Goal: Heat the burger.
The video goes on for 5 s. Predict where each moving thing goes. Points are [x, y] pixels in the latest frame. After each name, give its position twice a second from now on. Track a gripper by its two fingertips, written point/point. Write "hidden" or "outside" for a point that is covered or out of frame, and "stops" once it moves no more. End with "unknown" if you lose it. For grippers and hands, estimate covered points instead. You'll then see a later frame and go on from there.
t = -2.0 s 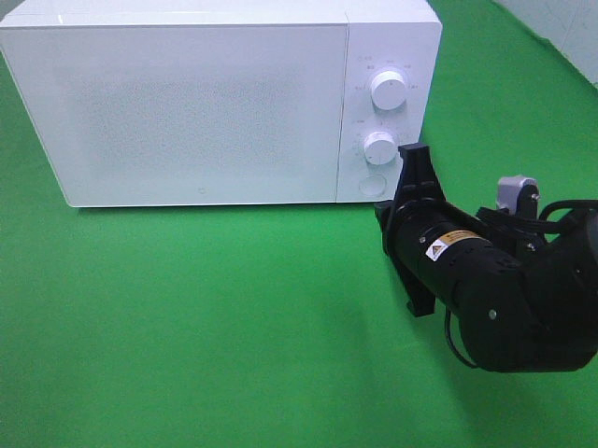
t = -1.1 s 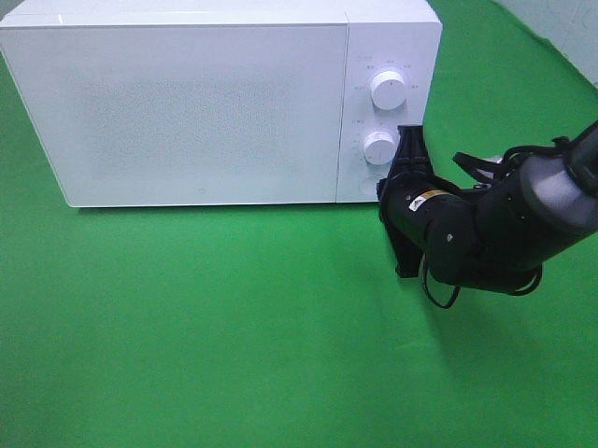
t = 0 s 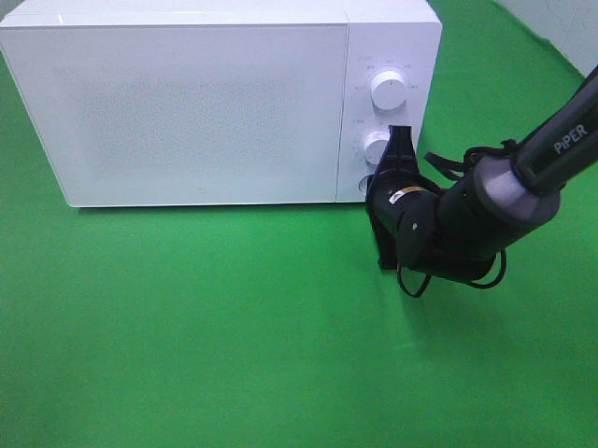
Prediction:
white microwave door: [187, 116] [187, 116] [139, 160] [92, 203] [79, 209] stops
right gripper: [373, 180]/[373, 188] [370, 178]/[370, 186] [370, 178]/[370, 186] [371, 178]/[371, 186] [381, 168]/[381, 175] [379, 189]/[379, 196] [357, 187]/[365, 201] [357, 222]/[369, 243] [410, 216]/[400, 269] [410, 186]/[406, 251] [360, 158]/[366, 229]

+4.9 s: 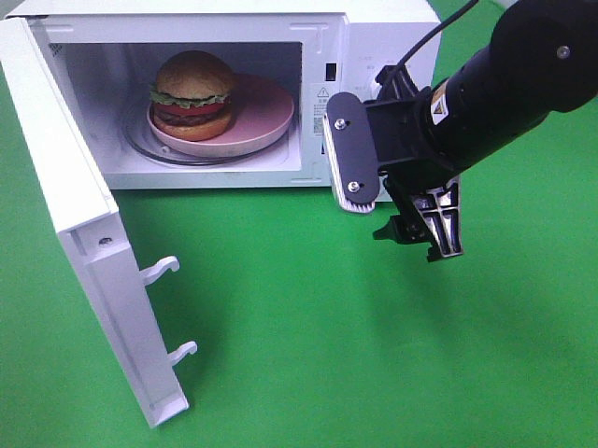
pink plate: [221, 116] [221, 116] [221, 116] [221, 116] [221, 116] [221, 116] [222, 116] [225, 117] [221, 126] [217, 136] [220, 148]
burger: [192, 96] [192, 96] [192, 96] [192, 96] [192, 96] [192, 96] [194, 96] [203, 98] [197, 107] [191, 117] [190, 131]
right gripper: [369, 163]/[375, 235] [322, 138]/[333, 205] [287, 130]/[293, 194] [252, 123]/[254, 183] [240, 124]/[238, 183] [241, 126]/[239, 173] [244, 136]/[244, 156] [248, 138]/[248, 149] [253, 147]/[253, 159] [259, 157]/[259, 168] [269, 172]/[269, 183]

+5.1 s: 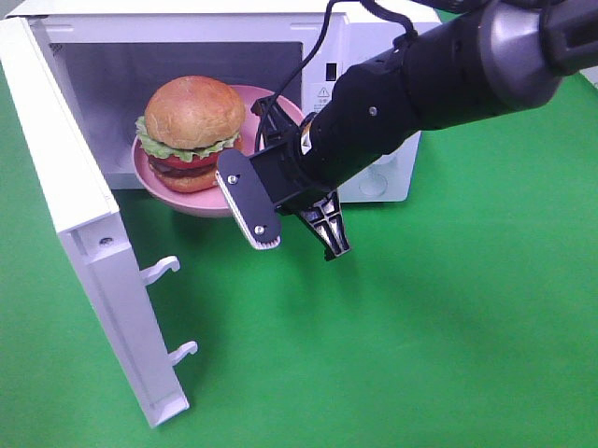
pink plate: [221, 151] [253, 174] [292, 192] [357, 215] [426, 233] [497, 234] [568, 229] hidden hidden hidden hidden
burger: [191, 134] [224, 155] [264, 166] [329, 180] [398, 192] [477, 194] [561, 191] hidden hidden hidden hidden
right gripper: [272, 175]/[272, 187] [307, 202]/[307, 213] [351, 223]/[351, 234] [422, 250]/[422, 262] [494, 269]/[494, 280] [551, 270]/[551, 281] [596, 263]/[596, 274] [596, 283]/[596, 294] [596, 303]/[596, 315] [596, 313]/[596, 324] [596, 313]/[596, 324]

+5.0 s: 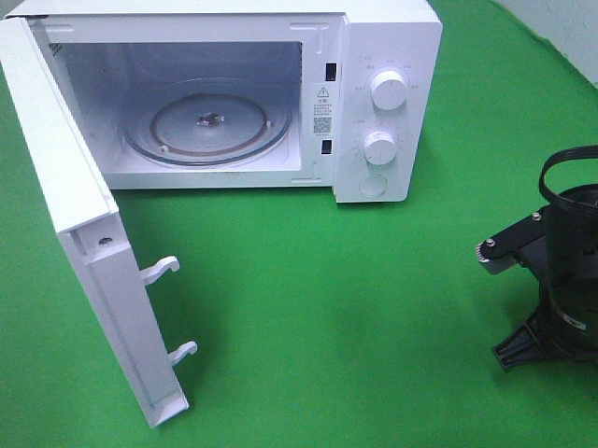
right gripper: [596, 313]/[596, 324] [596, 307]/[569, 359] [596, 288]/[557, 341] [596, 261]/[556, 306] outside outside outside outside outside outside outside

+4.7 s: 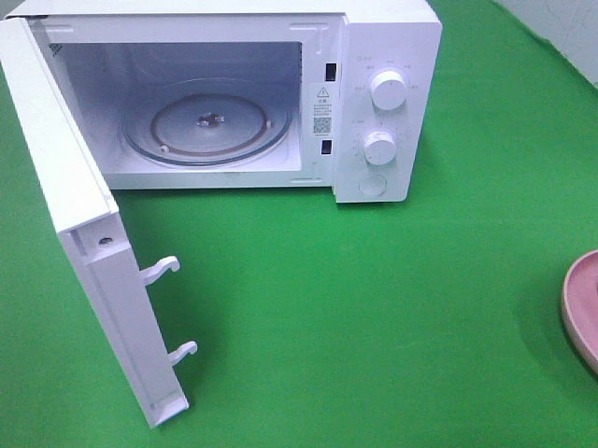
white microwave door: [79, 209] [79, 209] [79, 209] [79, 209] [79, 209] [79, 209] [79, 209] [98, 194] [146, 156] [186, 122] [186, 120]
left gripper: outside outside outside outside outside outside outside [65, 157]/[20, 149] [131, 143]/[71, 136] [192, 127]/[120, 121] [236, 93]/[163, 91]

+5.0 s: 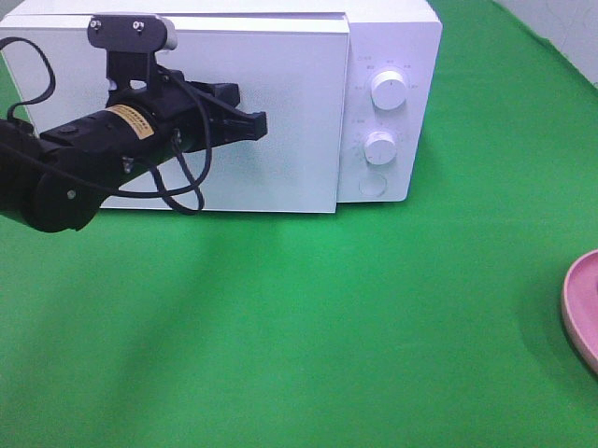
left gripper: [236, 93]/[163, 91] [288, 89]/[214, 87] [304, 90]/[230, 88] [320, 130]/[244, 124] [298, 220]/[214, 200] [221, 294]/[127, 261] [110, 295]/[33, 268] outside outside outside outside

